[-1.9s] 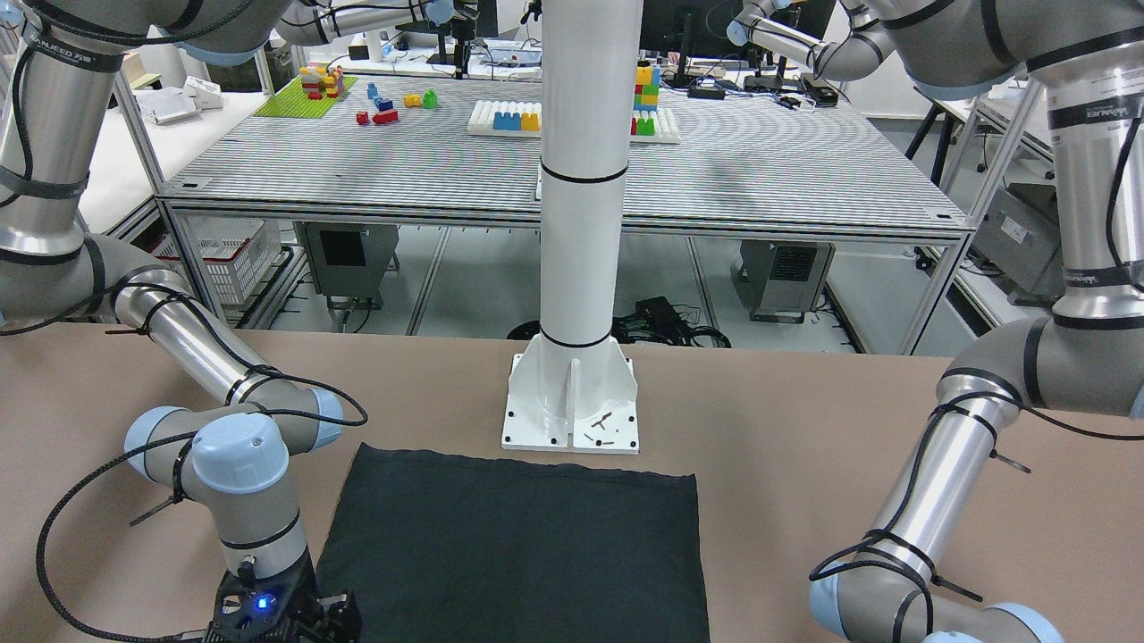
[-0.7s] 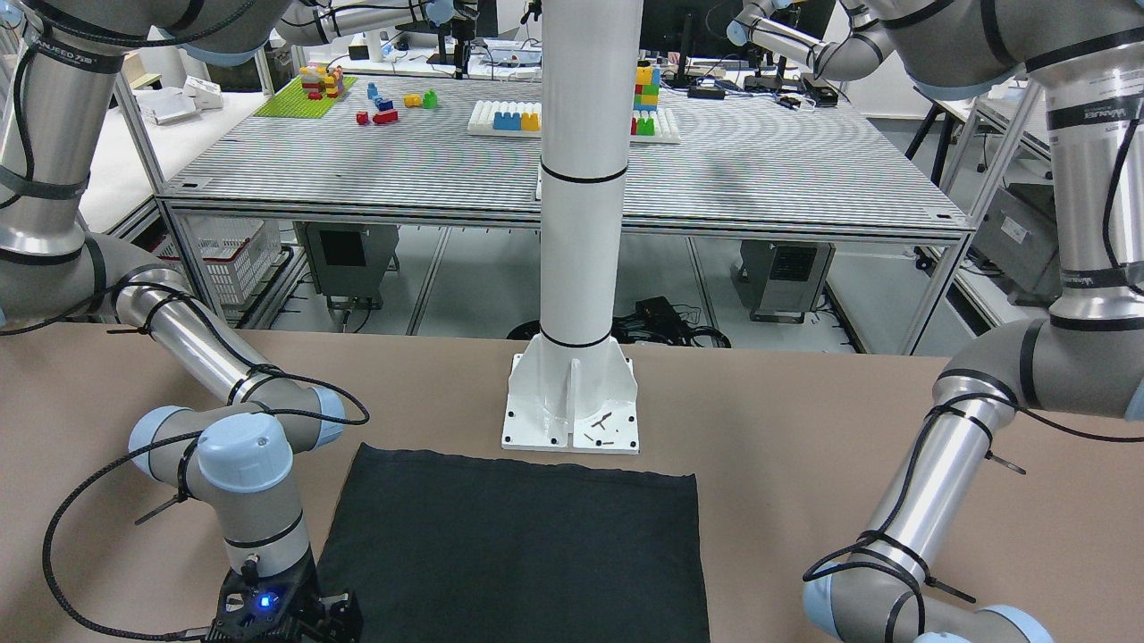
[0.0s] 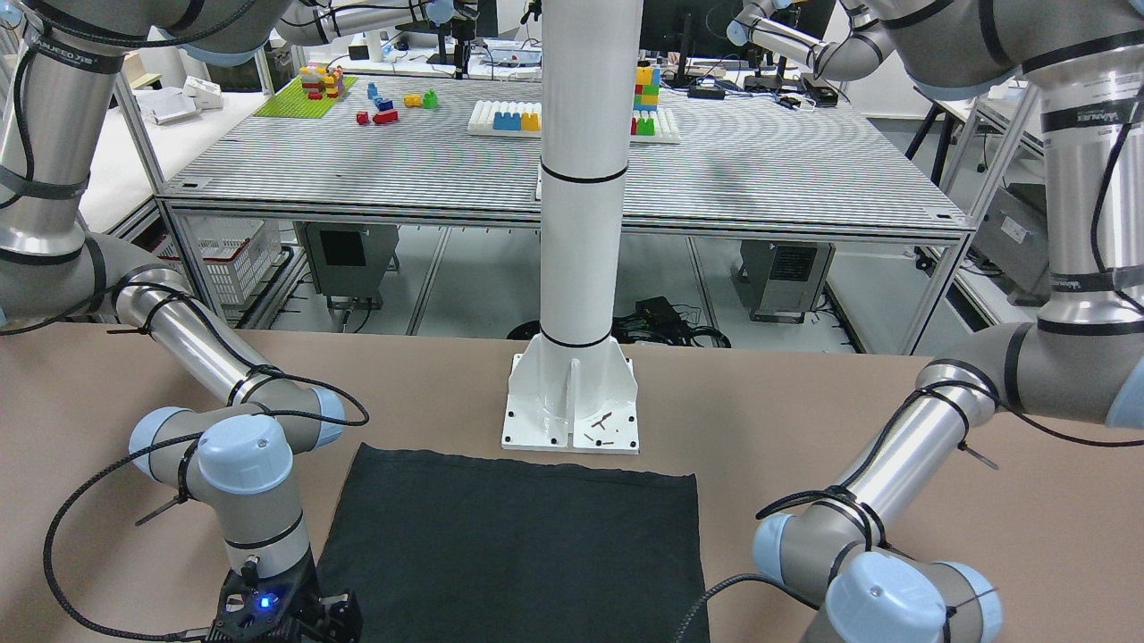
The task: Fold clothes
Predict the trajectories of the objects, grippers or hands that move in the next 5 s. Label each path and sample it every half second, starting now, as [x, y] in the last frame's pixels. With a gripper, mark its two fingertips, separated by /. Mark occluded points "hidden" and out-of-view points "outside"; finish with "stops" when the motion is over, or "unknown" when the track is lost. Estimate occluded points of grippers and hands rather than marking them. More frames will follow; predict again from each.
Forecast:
left gripper: outside outside outside outside outside [289, 600]/[352, 614] [312, 544]/[362, 554] [336, 487]/[373, 495] [355, 442]/[380, 447] [359, 437]/[374, 441] [362, 433]/[369, 435]
right gripper: outside outside outside outside outside outside outside outside [580, 571]/[649, 588] [602, 555]/[668, 566] [624, 538]/[687, 544]

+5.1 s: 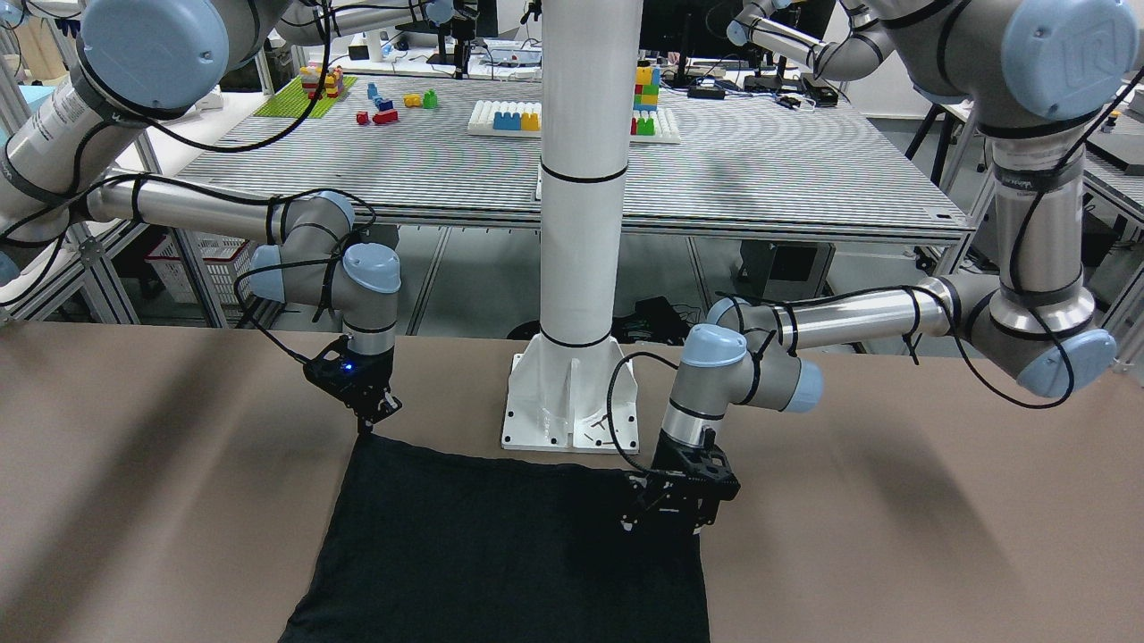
black T-shirt: [509, 552] [509, 552] [509, 552] [510, 551] [511, 547] [509, 551] [502, 575] [494, 598] [482, 617] [465, 630] [446, 638]
left gripper: [363, 432]/[368, 434] [364, 432]/[370, 433] [365, 432]/[371, 433] [366, 431]/[372, 431] [366, 427]/[372, 427] [350, 440]/[356, 440] [291, 501]/[298, 501] [233, 562]/[241, 562] [186, 614]/[196, 614] outside outside
right gripper: [627, 536]/[690, 541] [649, 516]/[692, 520] [672, 497]/[695, 500] [689, 476]/[696, 478] [683, 451]/[690, 451] [685, 449]/[693, 450] [707, 510]/[715, 511] [728, 571]/[737, 572] [746, 609]/[755, 611] outside outside

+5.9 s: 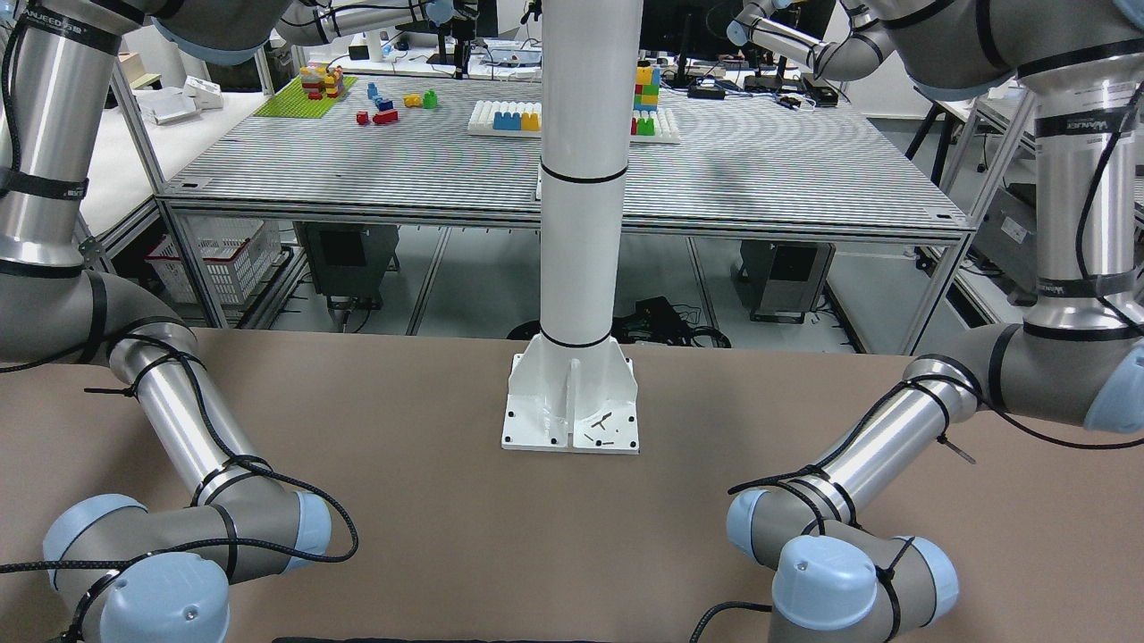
black T-shirt: [420, 641] [428, 641] [435, 641] [443, 641] [443, 640] [439, 638] [434, 637] [431, 631] [447, 601] [462, 572] [472, 552]
left gripper: outside outside outside outside outside outside outside [293, 611]/[302, 611] [348, 520]/[371, 520] [403, 430]/[439, 430] [440, 372]/[487, 373]

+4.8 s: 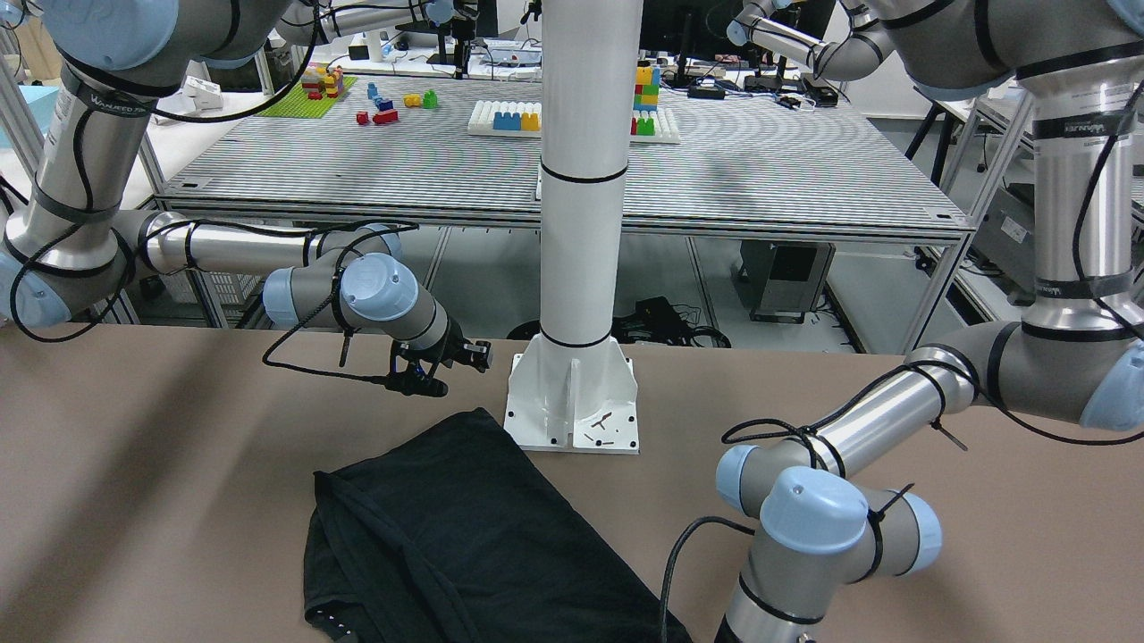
black T-shirt: [472, 552] [472, 552] [472, 552] [473, 552] [477, 553] [485, 554] [497, 560] [518, 572] [540, 584] [547, 589] [549, 591]
left gripper: [440, 370]/[484, 370] [442, 376]/[491, 379] [443, 380]/[495, 386] [443, 380]/[495, 387] [441, 382]/[493, 390] [437, 385]/[489, 394] [433, 391]/[485, 400] [428, 401]/[481, 409] [423, 410]/[476, 419] [424, 439]/[479, 447] [425, 472]/[484, 479]
right gripper: outside outside [659, 638]/[713, 641] [673, 638]/[717, 641] [689, 637]/[720, 640] [707, 635]/[725, 639] [719, 634]/[727, 638] outside outside outside outside

